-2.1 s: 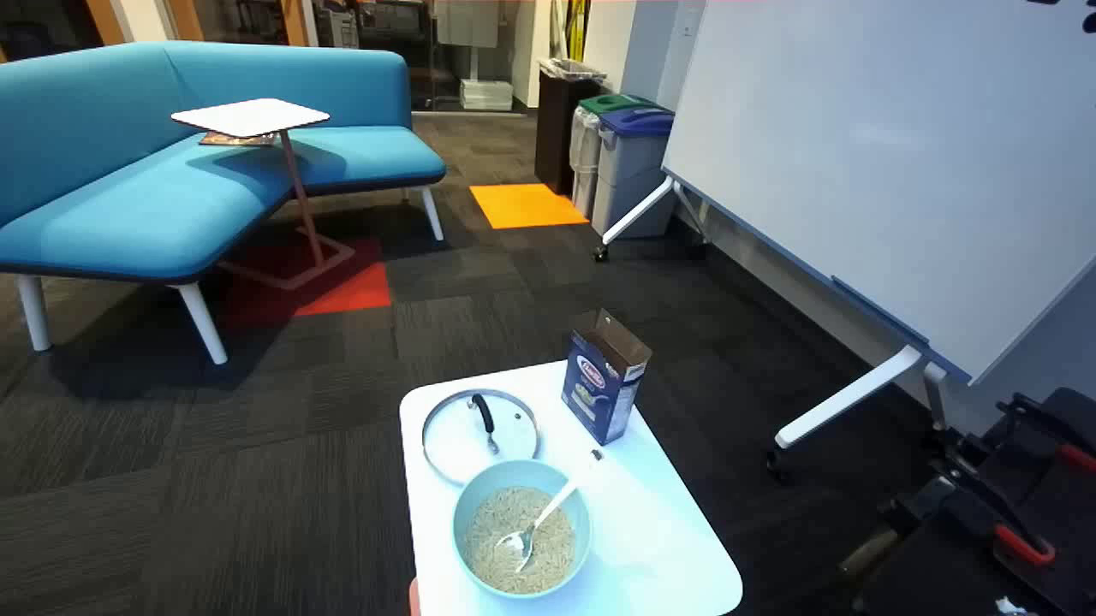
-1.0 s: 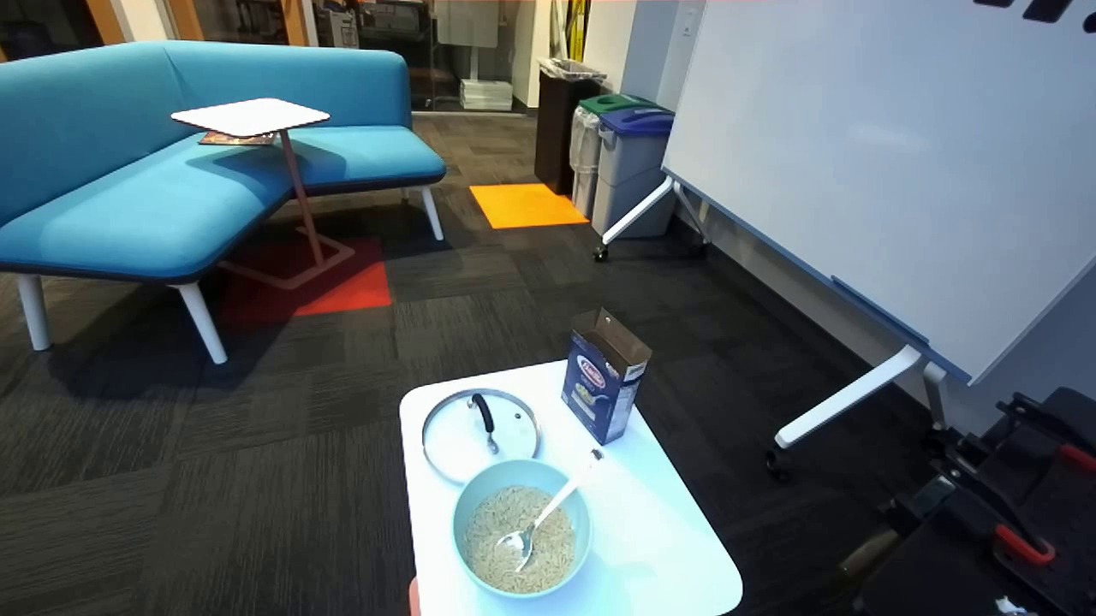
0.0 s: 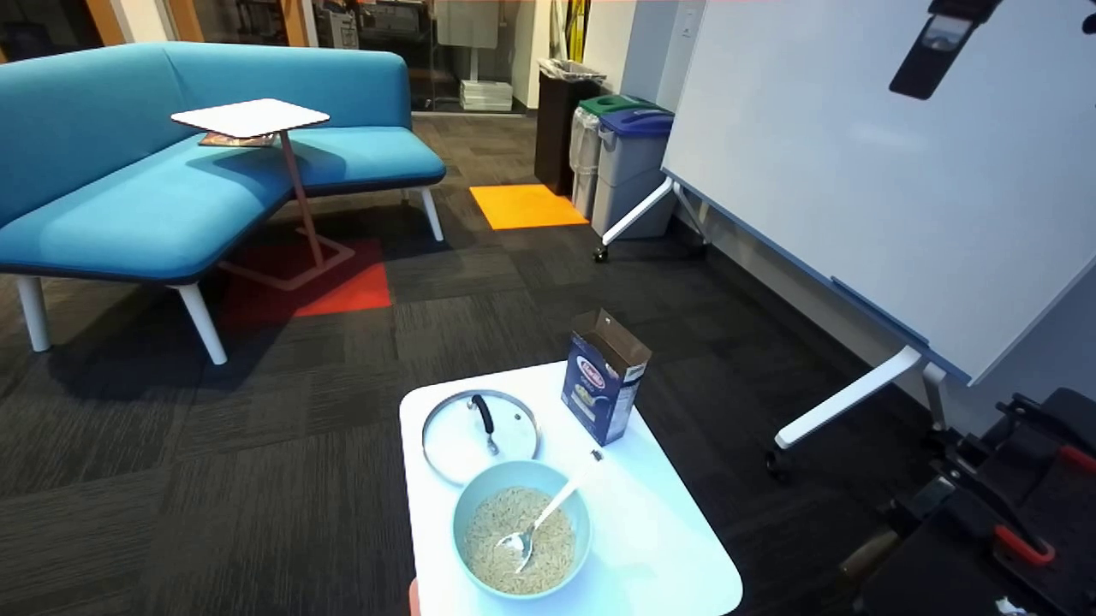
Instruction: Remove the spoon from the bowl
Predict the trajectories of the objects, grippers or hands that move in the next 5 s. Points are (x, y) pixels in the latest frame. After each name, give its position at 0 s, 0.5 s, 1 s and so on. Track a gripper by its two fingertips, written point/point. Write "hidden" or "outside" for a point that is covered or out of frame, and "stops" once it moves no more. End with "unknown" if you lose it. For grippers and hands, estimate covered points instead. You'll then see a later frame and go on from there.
gripper: (909, 82)/(903, 89) (796, 230)/(821, 308) (661, 342)/(703, 433) (604, 394)/(659, 468) (598, 407)/(659, 475) (585, 423)/(649, 477) (579, 453)/(639, 510) (571, 460)/(624, 520) (566, 450)/(612, 511) (563, 455)/(594, 499) (572, 470)/(579, 481)

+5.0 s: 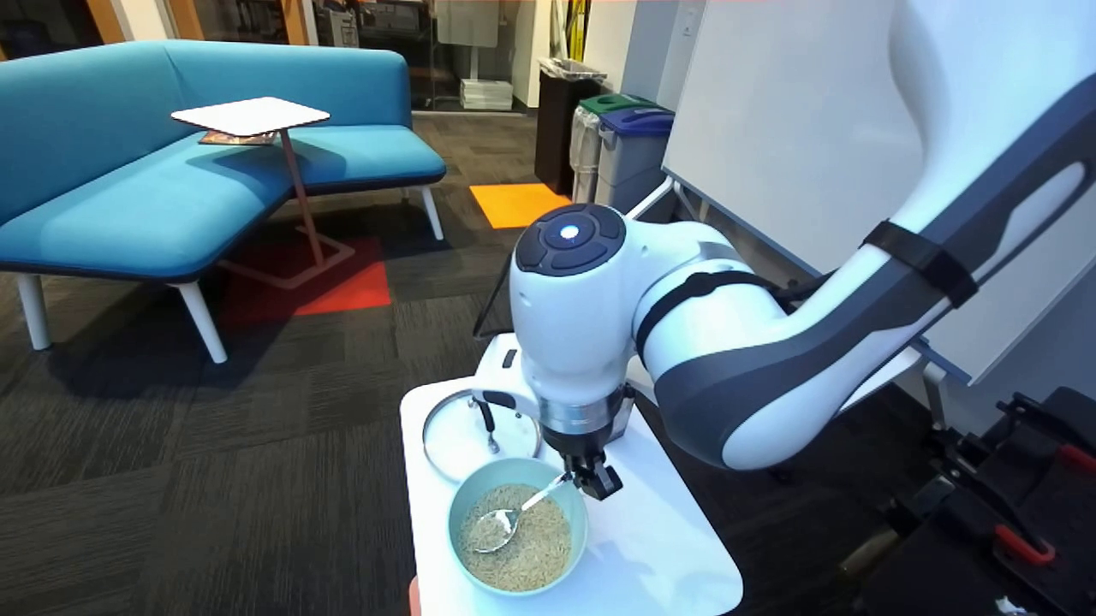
metal spoon: (526, 506) (535, 488) (556, 439) (569, 405) (574, 421) (579, 433) hidden hidden hidden hidden hidden
gripper: (572, 470)/(579, 481) (577, 458)/(584, 468) (609, 403)/(616, 414) (622, 372)/(629, 384) (624, 392)/(631, 405) (634, 409)/(640, 422) (627, 426)/(635, 439) (621, 410)/(629, 424) (597, 380)/(605, 393) (603, 382)/(611, 395) (634, 404)/(638, 416)

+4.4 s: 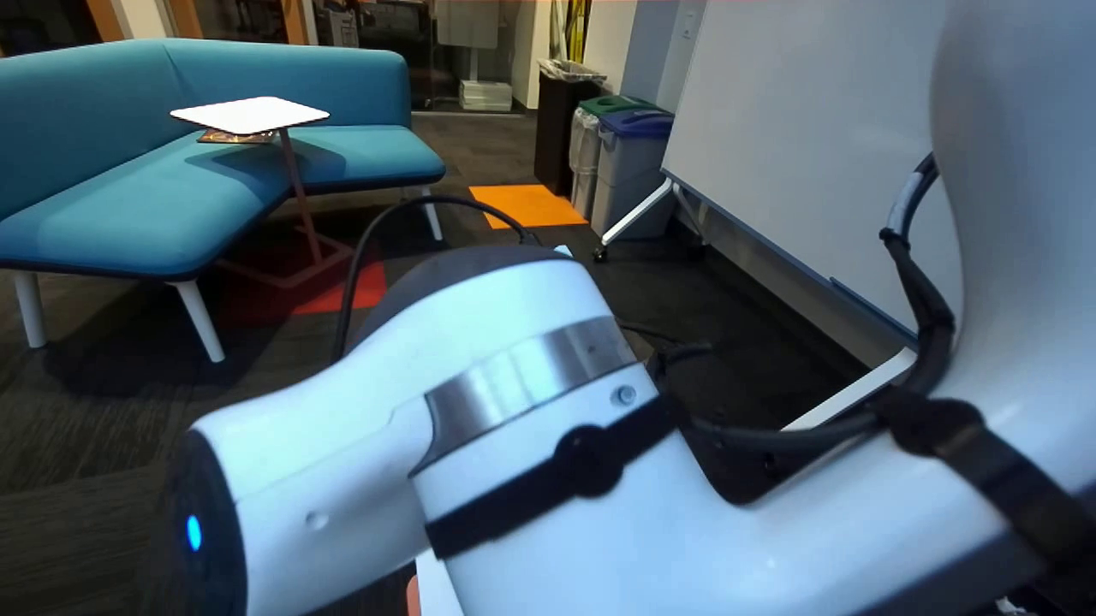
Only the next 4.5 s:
metal spoon: hidden hidden hidden (626, 461) (633, 479) (641, 497) (628, 502) (617, 501) stops
gripper: (598, 381)/(606, 393) (629, 396)/(633, 408) (649, 441)/(650, 453) (673, 475)/(671, 486) (701, 501)/(697, 510) (694, 530)/(690, 540) (668, 528)/(664, 538) (655, 522)/(650, 534) (667, 483)/(649, 525) (715, 452)/(702, 512)

